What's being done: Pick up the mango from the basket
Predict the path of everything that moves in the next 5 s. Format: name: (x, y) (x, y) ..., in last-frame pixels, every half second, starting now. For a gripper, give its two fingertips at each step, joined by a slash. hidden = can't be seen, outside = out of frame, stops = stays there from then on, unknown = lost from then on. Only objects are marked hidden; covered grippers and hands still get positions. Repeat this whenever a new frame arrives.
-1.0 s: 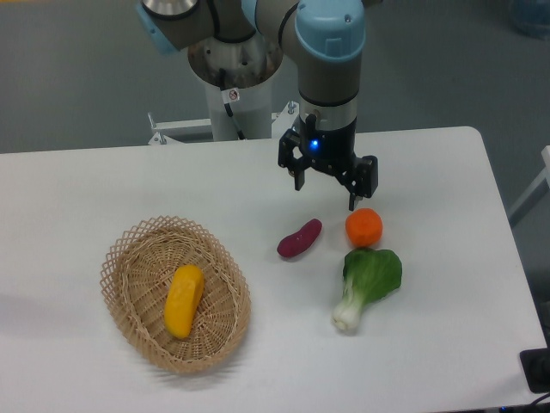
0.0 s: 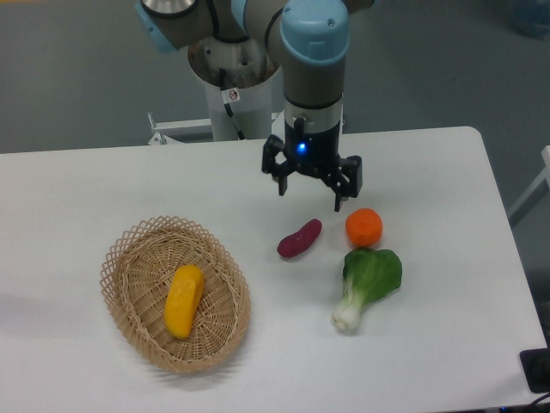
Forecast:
yellow mango: (184, 300) (184, 300) (184, 300) (184, 300) (184, 300) (184, 300) (181, 302) (179, 304) (200, 299) (244, 285) (313, 267)
gripper: (339, 204)/(289, 190) (293, 237)/(240, 227) (236, 270)/(185, 258) (205, 290)/(159, 278) (203, 296)/(158, 285) (200, 296)/(156, 285) (198, 296)/(164, 288) (196, 296)/(168, 290) (199, 295)/(171, 288) (263, 275)/(234, 268) (329, 261)/(301, 252)

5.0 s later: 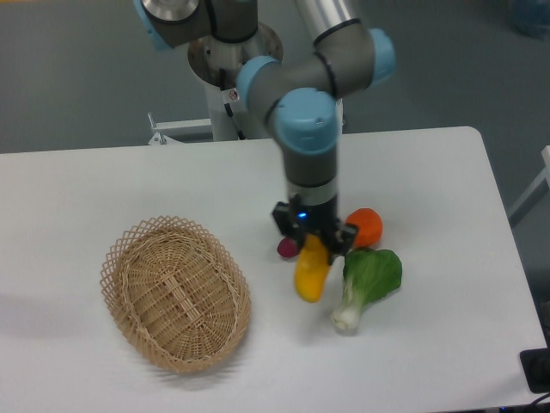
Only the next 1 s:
yellow mango: (313, 267) (352, 256) (352, 255)
gripper: (329, 261)/(301, 252) (375, 250)/(346, 239) (372, 250)/(344, 239)

